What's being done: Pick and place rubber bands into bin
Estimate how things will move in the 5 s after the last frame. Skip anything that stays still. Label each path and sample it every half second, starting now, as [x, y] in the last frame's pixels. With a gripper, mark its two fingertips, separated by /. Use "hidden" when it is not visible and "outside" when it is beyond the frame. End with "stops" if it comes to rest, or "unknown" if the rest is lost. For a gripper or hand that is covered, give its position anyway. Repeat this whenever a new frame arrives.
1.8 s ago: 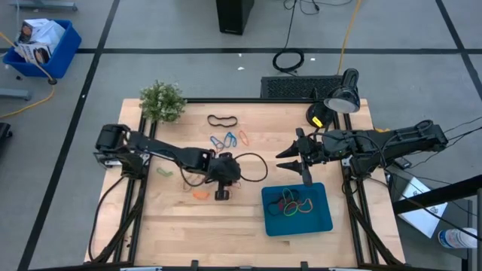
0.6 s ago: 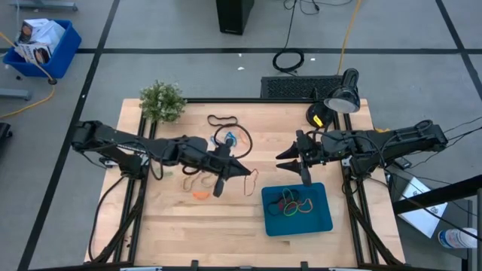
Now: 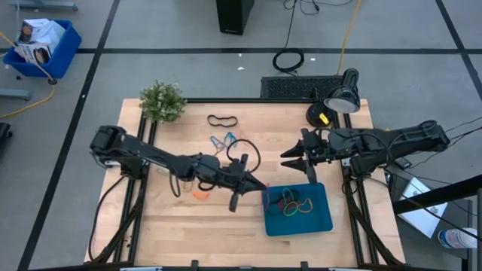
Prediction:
thin red rubber band: [266, 198] [279, 205] [282, 208] [279, 209] [277, 211] stops
robot's left gripper: [267, 189]/[267, 189] [278, 200]/[278, 200] [281, 209]/[281, 210] [279, 208]/[279, 208] [280, 206]/[280, 211] [261, 192]/[257, 206] [230, 180]/[222, 196] [218, 155]/[219, 169] [225, 154]/[227, 167] [223, 156]/[226, 168] [222, 160]/[225, 172]
robot's right gripper: [281, 163]/[281, 157] [284, 163]/[283, 157] [283, 166]/[283, 160] [282, 166]/[282, 160] [282, 166]/[282, 160] [281, 165]/[281, 159] [281, 165]/[281, 158] [279, 155]/[280, 149] [278, 151]/[279, 145] stops

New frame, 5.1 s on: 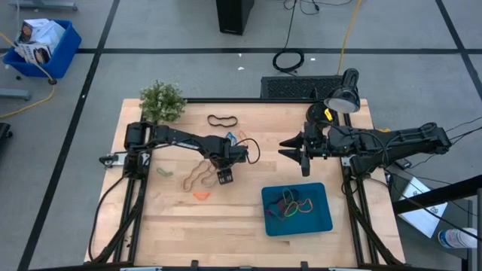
wide beige rubber band: [216, 175] [216, 175] [216, 175] [223, 166] [235, 163] [243, 164] [242, 166] [242, 163] [243, 166] stops
robot's left gripper: [222, 160]/[225, 171] [224, 164]/[225, 167] [226, 165]/[226, 166] [234, 163]/[234, 163] [247, 151]/[247, 152] [250, 155]/[250, 155] stops
robot's right gripper: [278, 151]/[279, 145] [278, 151]/[279, 145] [278, 151]/[279, 145] [278, 151]/[279, 145] [275, 151]/[276, 145] [278, 168]/[276, 161] [262, 171]/[261, 163] [252, 180]/[251, 172] [250, 173]/[250, 165] stops

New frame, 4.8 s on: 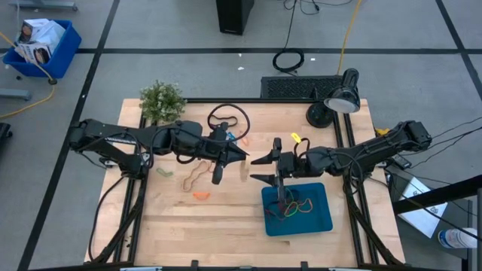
wide beige rubber band: [245, 169] [245, 167] [244, 167] [244, 168] [244, 168] [246, 172] [255, 171] [278, 191] [287, 201] [287, 201] [282, 203]
robot's left gripper: [250, 156]/[250, 157] [250, 155]/[250, 157] [250, 155]/[249, 157] [250, 155]/[249, 157] [250, 155]/[249, 157] [249, 158]/[249, 163] [240, 159]/[239, 168] [225, 161]/[224, 169] stops
robot's right gripper: [250, 175]/[250, 164] [247, 179]/[246, 169] [244, 179]/[243, 168] [244, 175]/[243, 171] [244, 173]/[243, 173] [244, 173]/[244, 173] [250, 172]/[250, 171] [274, 187]/[274, 187] [288, 200]/[288, 200] [291, 204]/[291, 203] [289, 206]/[291, 201]

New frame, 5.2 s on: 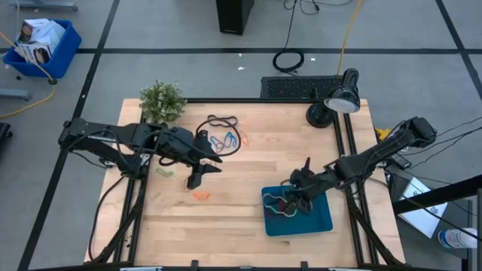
wide orange rubber band: [201, 195] hidden hidden hidden hidden hidden hidden hidden hidden [242, 183] [252, 169]
robot's left gripper: [223, 162]/[222, 170] [208, 172]/[207, 180] [205, 181]/[204, 189] [204, 189]/[203, 196] [208, 190]/[207, 197] [206, 190]/[206, 197] [205, 196]/[205, 197] [206, 201]/[206, 201] [226, 197]/[226, 197] [247, 181]/[247, 182] [256, 167]/[256, 167]
robot's right gripper: [288, 202]/[289, 195] [282, 186]/[283, 179] [278, 177]/[279, 170] [276, 171]/[278, 164] [276, 169]/[278, 163] [276, 169]/[278, 162] [276, 169]/[278, 162] [276, 169]/[277, 163] [274, 168]/[274, 161] [271, 180]/[269, 170] [257, 180]/[257, 170]

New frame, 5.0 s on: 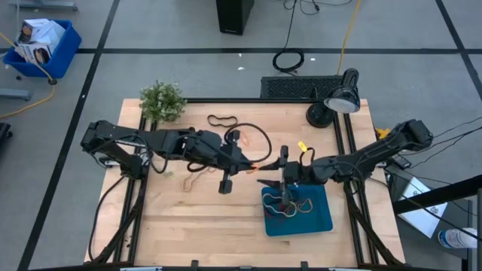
wide orange rubber band: [252, 169] [253, 167] [253, 167] [254, 166] [254, 166] [255, 167] [258, 172] [262, 177] [272, 191] [282, 195] [288, 198]
robot's left gripper: [256, 167]/[256, 167] [257, 164]/[257, 165] [258, 164]/[258, 165] [258, 163]/[258, 163] [258, 162]/[257, 165] [257, 168]/[257, 171] [258, 167]/[256, 176] [242, 155]/[240, 169] [229, 156]/[228, 170] stops
robot's right gripper: [257, 180]/[257, 170] [251, 176]/[252, 166] [246, 175]/[247, 165] [245, 173]/[246, 166] [246, 170]/[246, 169] [246, 169]/[246, 169] [246, 169]/[246, 169] [250, 172]/[250, 172] [275, 197]/[275, 197] [295, 199]/[295, 199] [294, 206]/[295, 203]

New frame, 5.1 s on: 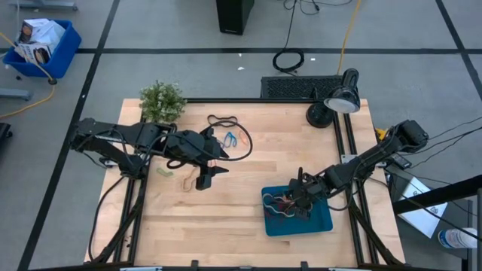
long tan rubber band: [197, 176] [197, 176] [197, 176] [197, 176] [197, 176] [197, 176] [197, 176] [197, 176] [199, 176] [221, 178] [236, 165]
robot's left gripper: [229, 156]/[229, 170] [221, 158]/[221, 171] [191, 153]/[197, 163] [187, 172]/[194, 180] [189, 177]/[196, 184] [188, 179]/[195, 184] [189, 180]/[194, 183] [192, 181]/[193, 182] [196, 186]/[197, 187] [227, 178]/[227, 179] [241, 154]/[242, 155]
robot's right gripper: [294, 206]/[294, 202] [287, 197]/[288, 189] [266, 170]/[268, 159] [262, 161]/[264, 151] [261, 161]/[264, 150] [260, 162]/[262, 152] [260, 162]/[262, 152] [260, 162]/[262, 152] [259, 165]/[262, 155] [258, 179]/[258, 168] [258, 187]/[257, 175]

